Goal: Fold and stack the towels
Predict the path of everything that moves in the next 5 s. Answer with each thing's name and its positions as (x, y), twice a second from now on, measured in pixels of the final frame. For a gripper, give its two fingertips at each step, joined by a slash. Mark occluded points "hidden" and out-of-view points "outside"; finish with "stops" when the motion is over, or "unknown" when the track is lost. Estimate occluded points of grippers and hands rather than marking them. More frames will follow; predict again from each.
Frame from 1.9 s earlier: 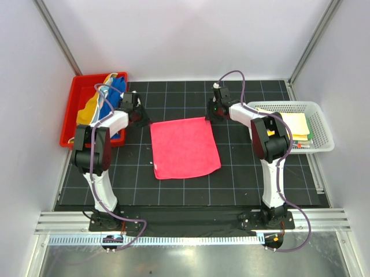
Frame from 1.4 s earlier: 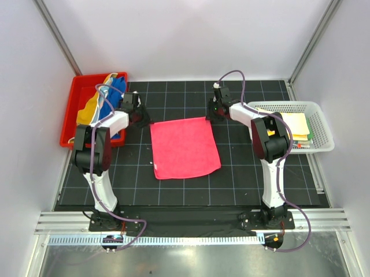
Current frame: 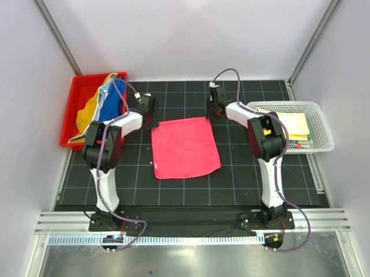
pink towel: (184, 148) (184, 148) (184, 147) (184, 141) (184, 134) (184, 133) (184, 139) (184, 140) stops
robot's left gripper: (152, 127)/(155, 126) (150, 127)/(155, 126) (154, 124)/(154, 124) (158, 112)/(158, 112) (160, 103)/(160, 103) (157, 116)/(157, 116) (154, 127)/(154, 127) (153, 130)/(153, 130) (153, 139)/(153, 139) (151, 143)/(154, 141) (162, 127)/(163, 127)
robot's right gripper: (206, 118)/(209, 118) (207, 118)/(208, 118) (208, 118)/(209, 118) (211, 110)/(212, 110) (213, 104)/(213, 104) (212, 112)/(212, 112) (214, 128)/(215, 128) (216, 133)/(217, 133) (216, 140)/(217, 140) (215, 142)/(220, 142) (209, 131)/(215, 132)

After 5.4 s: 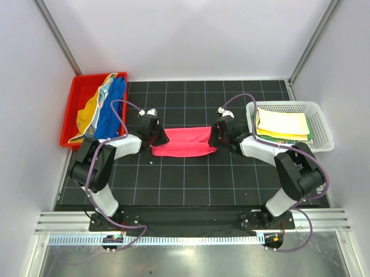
robot's left gripper: (166, 140)/(168, 140) (164, 143)/(166, 143) (163, 147)/(164, 146) (160, 150)/(161, 150) (158, 148)/(160, 147) (159, 149)/(161, 148) (156, 153)/(157, 153) (156, 140)/(160, 139) (157, 153)/(157, 153) (156, 148)/(158, 147) (162, 140)/(163, 140)
robot's right gripper: (209, 142)/(214, 143) (210, 148)/(216, 149) (210, 149)/(216, 149) (210, 149)/(216, 149) (207, 140)/(213, 140) (202, 135)/(208, 135) (206, 136)/(212, 136) (206, 130)/(212, 130) (208, 138)/(215, 138) (207, 133)/(220, 134) (205, 138)/(217, 139)

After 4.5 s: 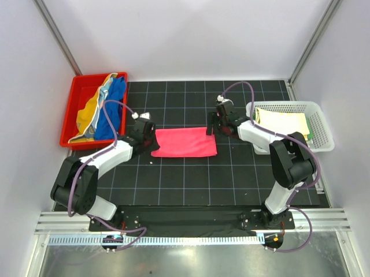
pink towel: (184, 143) (184, 143) (184, 143) (198, 143) (225, 138) (245, 131) (261, 123) (275, 117) (283, 120) (286, 123) (287, 123)
robot's left gripper: (157, 146)/(158, 146) (162, 140)/(163, 140) (162, 140)/(163, 140) (160, 141)/(162, 141) (147, 154)/(149, 154) (143, 161)/(145, 161) stops
robot's right gripper: (207, 133)/(220, 133) (205, 139)/(217, 140) (207, 142)/(209, 142) (220, 140)/(220, 140) (245, 124)/(245, 124) (273, 116)/(273, 116) (292, 107)/(293, 107) (303, 103)/(303, 103) (309, 106)/(310, 106) (296, 111)/(316, 111) (279, 102)/(301, 108)

